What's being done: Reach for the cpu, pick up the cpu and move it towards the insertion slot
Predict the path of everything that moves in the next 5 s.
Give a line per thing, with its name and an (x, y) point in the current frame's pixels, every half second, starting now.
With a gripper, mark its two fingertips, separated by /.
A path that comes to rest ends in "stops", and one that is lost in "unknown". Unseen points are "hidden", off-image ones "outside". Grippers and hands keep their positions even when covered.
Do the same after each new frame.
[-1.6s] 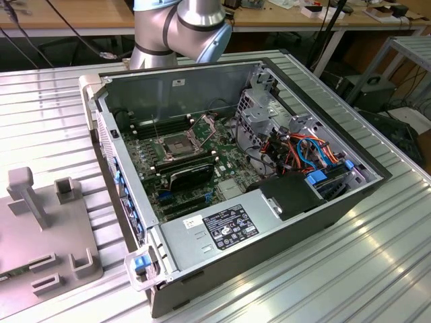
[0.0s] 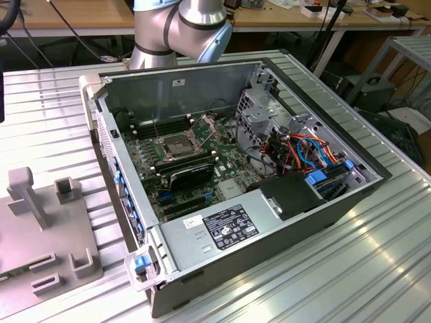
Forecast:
silver square CPU: hidden hidden hidden (0, 149) (0, 148) (0, 147) (0, 145) (0, 144) (7, 143) (13, 142) (20, 141)
gripper: outside outside (5, 162)/outside (12, 161)/outside (16, 160)/outside (22, 159)/outside (26, 158)/outside (31, 157)/outside (38, 155)/outside (44, 154)/outside (50, 153)/(6, 162)

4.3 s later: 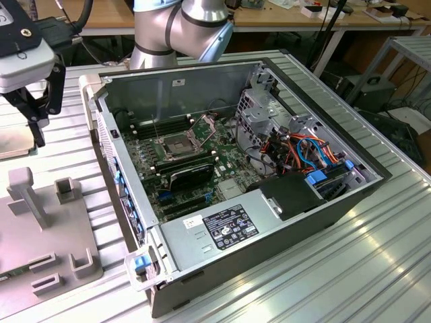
silver square CPU: (11, 142) (17, 141) (24, 140) (29, 139) (36, 138) (42, 137) (49, 136) (55, 134) (61, 134) (68, 132) (75, 131)
gripper: (42, 154)/outside (48, 153)/(4, 162) (54, 152)/(10, 161) (59, 151)/(16, 160) (65, 149)/(22, 158) (70, 148)/(28, 157) (75, 147)/(34, 156) (81, 146)/(41, 154) (87, 145)/(47, 153) (94, 143)/(55, 151) (99, 142)/(61, 150)

